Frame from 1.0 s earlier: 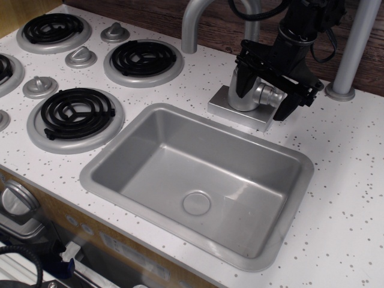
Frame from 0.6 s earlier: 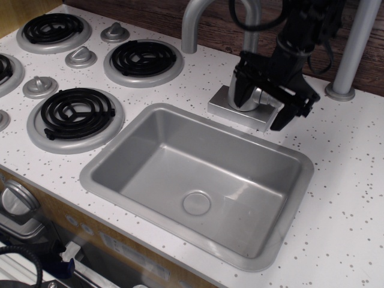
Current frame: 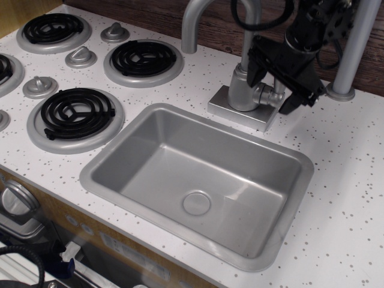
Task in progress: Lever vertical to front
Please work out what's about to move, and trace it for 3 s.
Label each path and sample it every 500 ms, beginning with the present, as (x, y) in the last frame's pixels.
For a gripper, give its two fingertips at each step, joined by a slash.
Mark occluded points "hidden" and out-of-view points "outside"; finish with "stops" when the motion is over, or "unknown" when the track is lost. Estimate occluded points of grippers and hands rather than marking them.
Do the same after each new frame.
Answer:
silver faucet lever: (280, 82) (280, 82) (280, 82) (280, 83) (276, 88) (267, 107) (266, 110)
black robot gripper: (250, 86)/(282, 113) (258, 73)/(287, 101) (264, 65)/(292, 92) (270, 70)/(287, 85) (265, 78)/(281, 91) (250, 111)/(269, 125) (239, 116)/(266, 133)

